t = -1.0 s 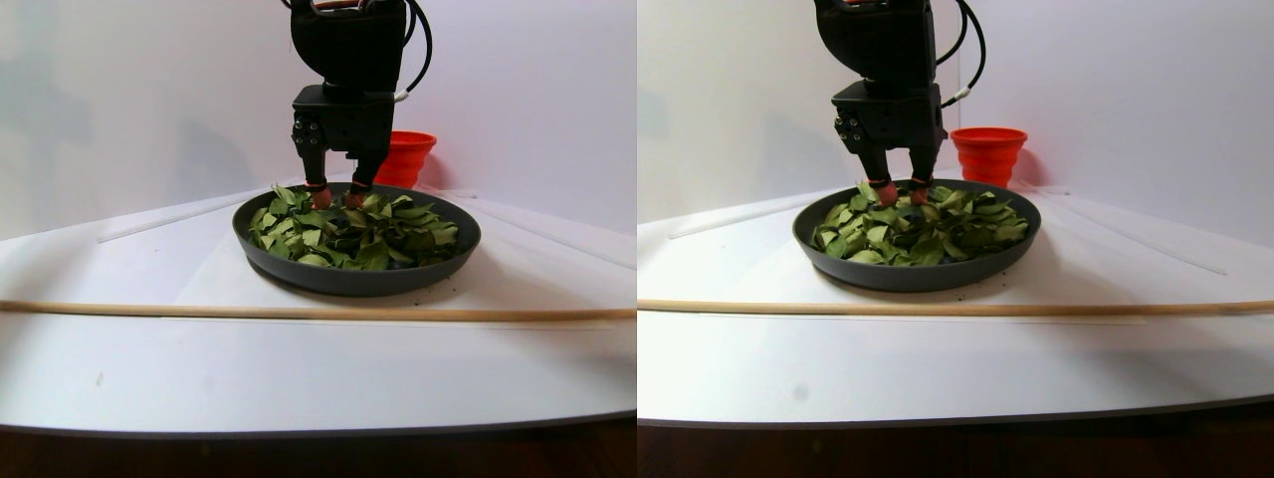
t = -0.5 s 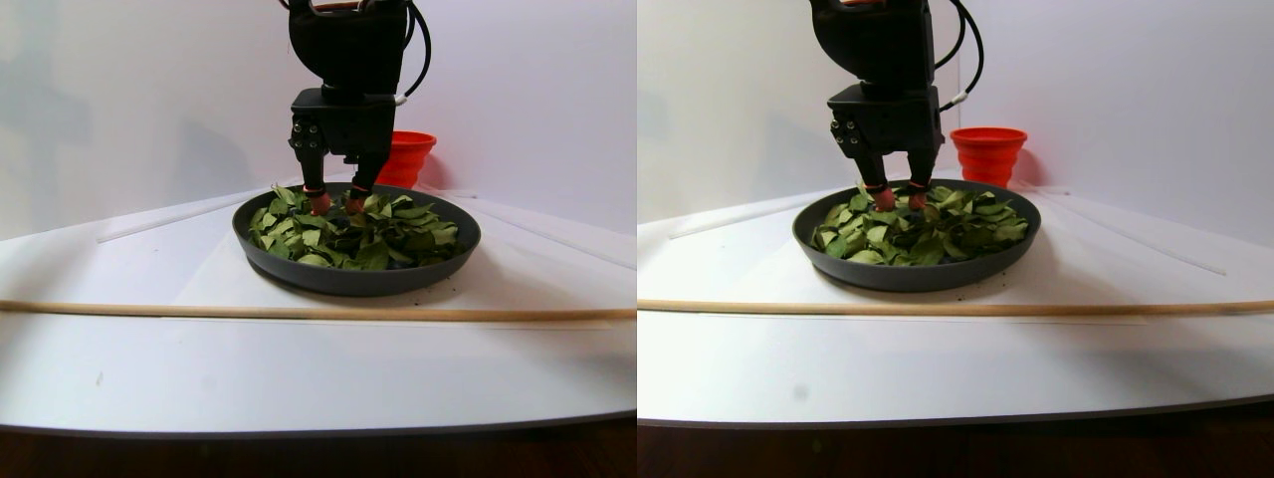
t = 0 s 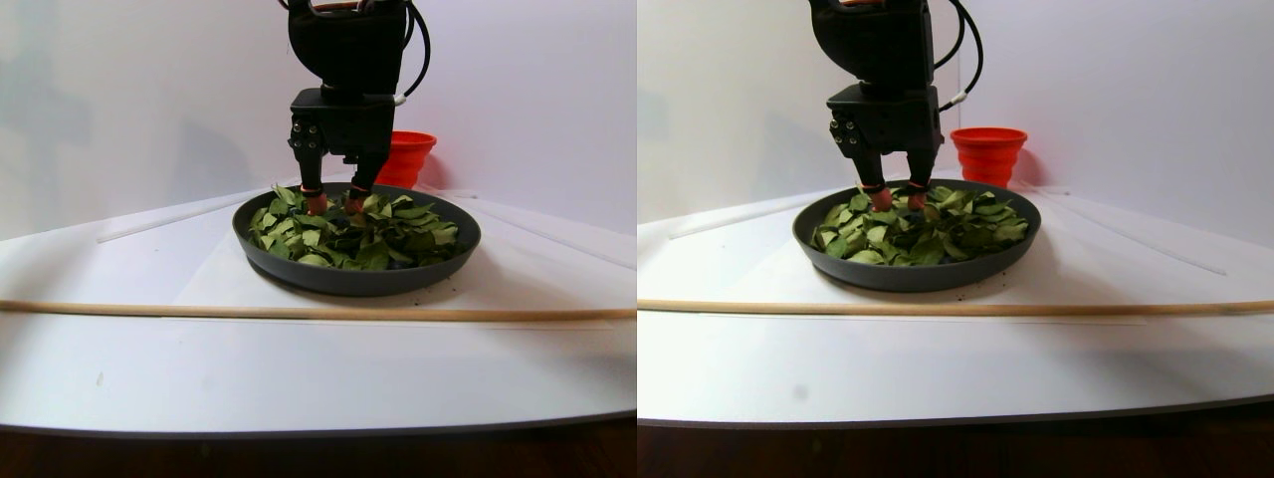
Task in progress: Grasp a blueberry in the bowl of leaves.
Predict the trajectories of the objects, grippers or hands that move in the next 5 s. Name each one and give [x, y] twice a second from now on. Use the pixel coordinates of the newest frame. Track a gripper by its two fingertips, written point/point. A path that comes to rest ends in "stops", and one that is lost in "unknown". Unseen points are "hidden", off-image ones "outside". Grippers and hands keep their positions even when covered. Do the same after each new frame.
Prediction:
black gripper with red fingertips: [318, 213]/[354, 213] [318, 227]/[354, 229] [316, 232]/[352, 234] [313, 236]/[349, 238] [316, 239]/[350, 241] stops

